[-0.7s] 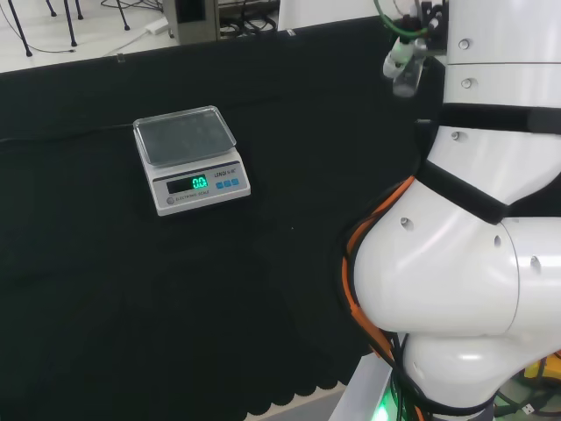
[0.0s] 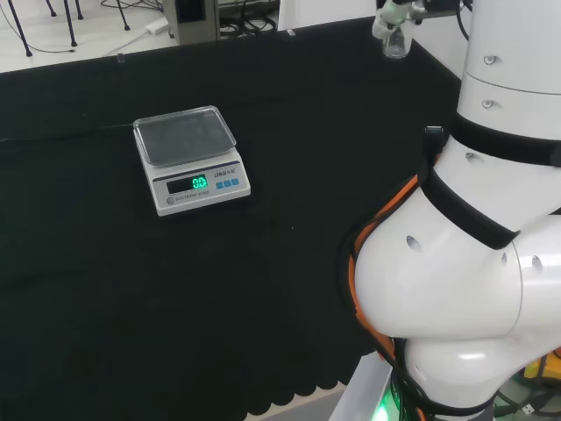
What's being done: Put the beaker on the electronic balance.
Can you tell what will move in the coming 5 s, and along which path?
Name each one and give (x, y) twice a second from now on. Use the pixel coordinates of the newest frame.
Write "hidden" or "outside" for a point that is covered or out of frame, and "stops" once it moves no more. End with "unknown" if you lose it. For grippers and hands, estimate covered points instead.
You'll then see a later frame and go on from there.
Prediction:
clear glass beaker: (399, 38) (351, 43) (296, 52) (240, 62) (209, 75) (202, 89) (196, 104) (193, 115) (194, 123) (196, 131) (192, 121)
robot's hand: (381, 29) (338, 36) (277, 43) (221, 56) (185, 69) (168, 89) (171, 105) (174, 111) (175, 120) (180, 143) (169, 117)

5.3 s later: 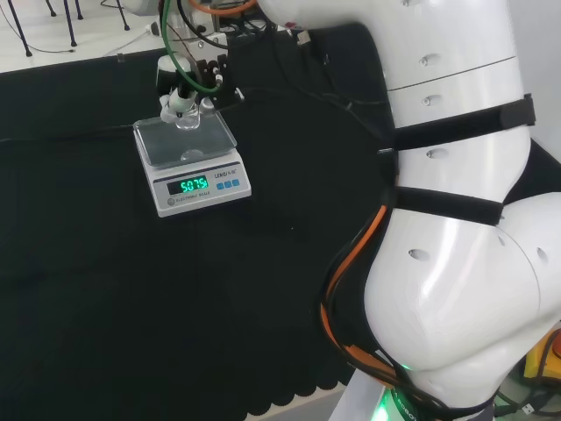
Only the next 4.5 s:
clear glass beaker: (187, 108) (190, 115) (192, 122) (194, 127) stops
robot's hand: (168, 113) (171, 120) (174, 124) (176, 129) (175, 129) (175, 134) (167, 129) (167, 112) (184, 74) (222, 52)

